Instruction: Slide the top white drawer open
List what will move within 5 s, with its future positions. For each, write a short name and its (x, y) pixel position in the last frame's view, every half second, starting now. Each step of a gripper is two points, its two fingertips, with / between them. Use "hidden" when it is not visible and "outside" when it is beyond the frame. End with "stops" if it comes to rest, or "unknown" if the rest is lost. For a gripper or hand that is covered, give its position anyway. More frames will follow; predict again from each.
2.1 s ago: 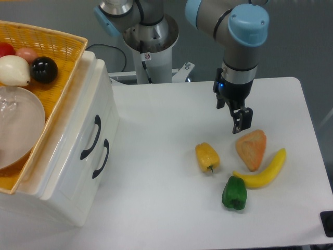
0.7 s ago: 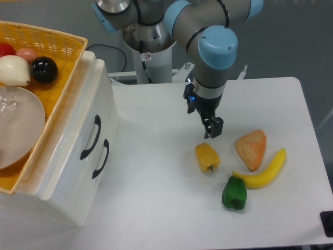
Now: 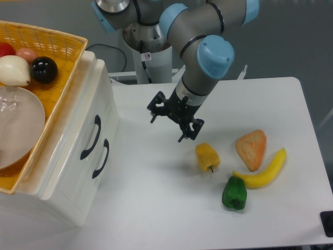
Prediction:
gripper: (178, 139)/(153, 121) (159, 147)/(132, 134) (149, 153)/(120, 141) (135, 153)/(106, 140) (129, 150)/(100, 137) (127, 148)/(98, 135) stops

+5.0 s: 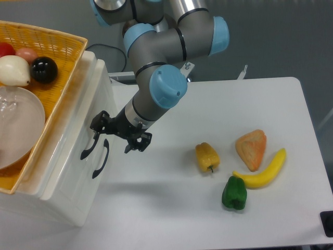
top white drawer: (46, 133) (46, 133) (46, 133) (46, 133) (46, 134) (48, 134) (51, 135) (56, 136) (62, 137) (73, 138) (84, 139)
gripper: (125, 150)/(96, 137) (125, 149)/(97, 136) (124, 148)/(95, 135) (121, 149)/(93, 136) (122, 151)/(94, 138) (124, 153)/(96, 139) (127, 154)/(99, 141) (131, 156)/(103, 143) (138, 158)/(109, 146) (149, 159)/(120, 147) (159, 160)/(131, 147)

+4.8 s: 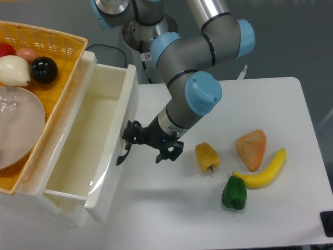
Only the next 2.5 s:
top white drawer: (81, 139) (92, 140) (92, 140) (93, 141) stops
gripper: (156, 159)/(128, 147) (167, 160)/(139, 148) (168, 162)/(140, 149) (169, 162)/(141, 150) (171, 164)/(142, 151) (172, 165)/(143, 152)

